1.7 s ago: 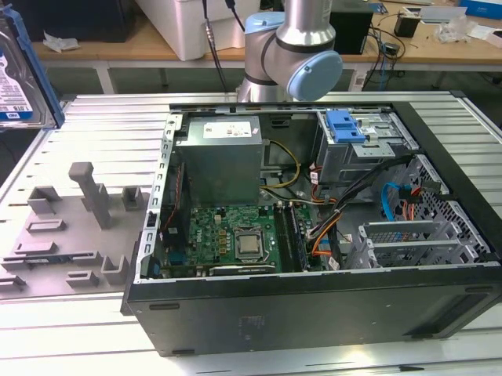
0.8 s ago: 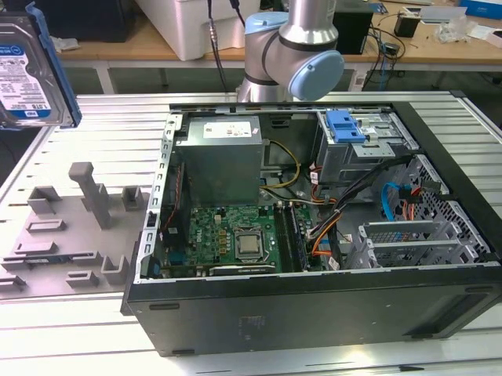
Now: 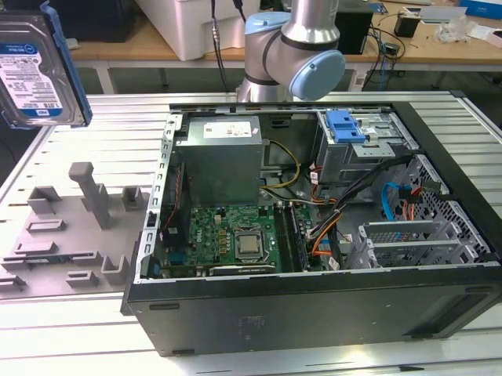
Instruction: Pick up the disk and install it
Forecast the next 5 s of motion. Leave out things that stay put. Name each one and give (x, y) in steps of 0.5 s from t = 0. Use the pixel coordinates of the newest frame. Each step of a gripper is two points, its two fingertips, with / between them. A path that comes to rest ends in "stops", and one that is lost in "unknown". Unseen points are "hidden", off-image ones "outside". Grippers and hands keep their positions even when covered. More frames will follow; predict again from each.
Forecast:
hard disk in blue caddy: (33, 70) (49, 70) (64, 70) (80, 69) (93, 69) (103, 69) (112, 70) (121, 70) (129, 70) (139, 70) (149, 70)
gripper: outside (23, 43)/(14, 52) (42, 41)/(33, 50) (53, 41)/(45, 50) (66, 41)/(58, 50) (76, 41)/(69, 50) (86, 42)/(79, 50) (96, 42)/(90, 51) (106, 42)/(100, 51) (117, 42)/(112, 51) (129, 42)/(125, 51)

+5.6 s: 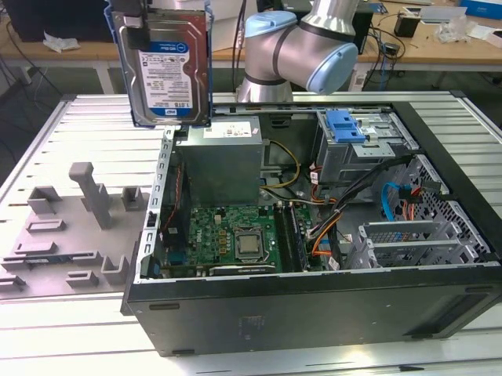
hard disk in blue caddy: (165, 70) (176, 70) (187, 70) (198, 70) (209, 71) (219, 71) (230, 71) (239, 71) (246, 72) (254, 72) (261, 72)
gripper: (144, 42)/(140, 51) (154, 42)/(151, 51) (165, 42)/(163, 51) (179, 42)/(177, 51) (191, 42)/(190, 50) (200, 42)/(200, 50) (210, 42)/(210, 50) (220, 42)/(220, 50) (229, 42)/(230, 50) (240, 42)/(241, 50) (247, 42)/(249, 50)

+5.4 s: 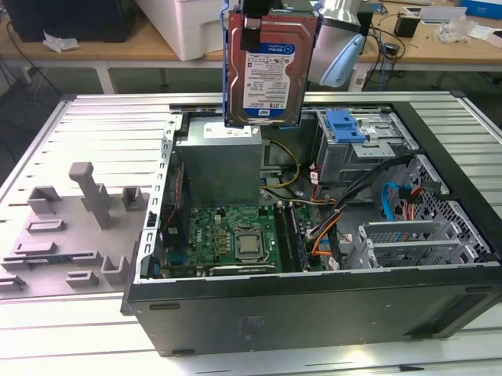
hard disk in blue caddy: (267, 72) (273, 77) (279, 81) (285, 86) (291, 91) (300, 96) (312, 103) (325, 111) (339, 121) (340, 123) (342, 125)
gripper: (247, 42)/(249, 50) (247, 42)/(249, 50) (253, 46)/(255, 54) (260, 51)/(263, 60) (268, 56)/(271, 66) (278, 62)/(282, 73) (290, 68)/(295, 79) (301, 74)/(307, 86) (315, 84)/(322, 97) (322, 90)/(329, 103) (323, 91)/(331, 105)

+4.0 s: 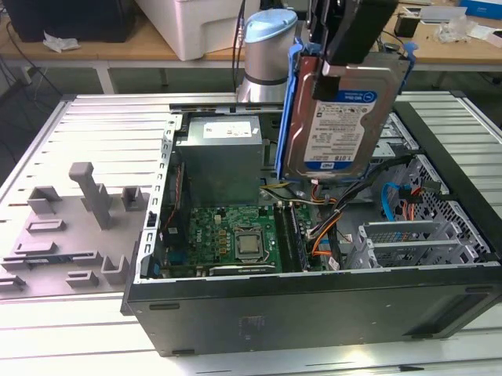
hard disk in blue caddy: (339, 121) (340, 123) (342, 125) (343, 126) (345, 128) (346, 128) stops
gripper: (315, 84)/(322, 97) (322, 90)/(329, 103) stops

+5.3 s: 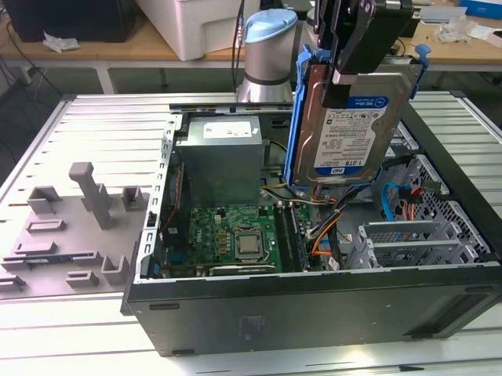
hard disk in blue caddy: (348, 126) (349, 128) (351, 131) (353, 137) (359, 139) (366, 140) (373, 141) (380, 142) (388, 143) (403, 145) (416, 146)
gripper: (325, 91)/(333, 105) (325, 91)/(333, 106) (327, 94)/(335, 109) (329, 99)/(337, 115) (332, 102)/(340, 118) (341, 103)/(351, 118) (349, 103)/(359, 119) (358, 104)/(368, 120) (365, 104)/(376, 120) (378, 105)/(389, 121) (394, 106)/(406, 122)

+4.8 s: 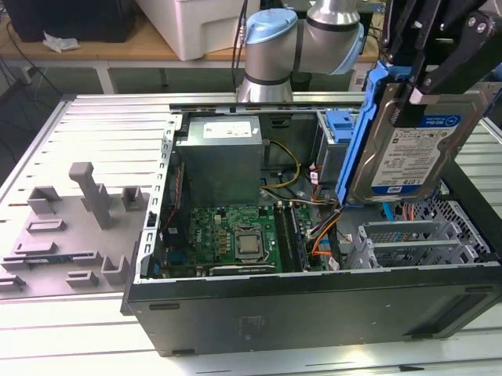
hard disk in blue caddy: (411, 146) (423, 147) (436, 149) (448, 150) (456, 150) stops
gripper: (386, 106)/(399, 122) (403, 107)/(417, 123) (414, 108)/(428, 124) (426, 109)/(442, 125) (435, 109)/(451, 125) (437, 109)/(453, 125) stops

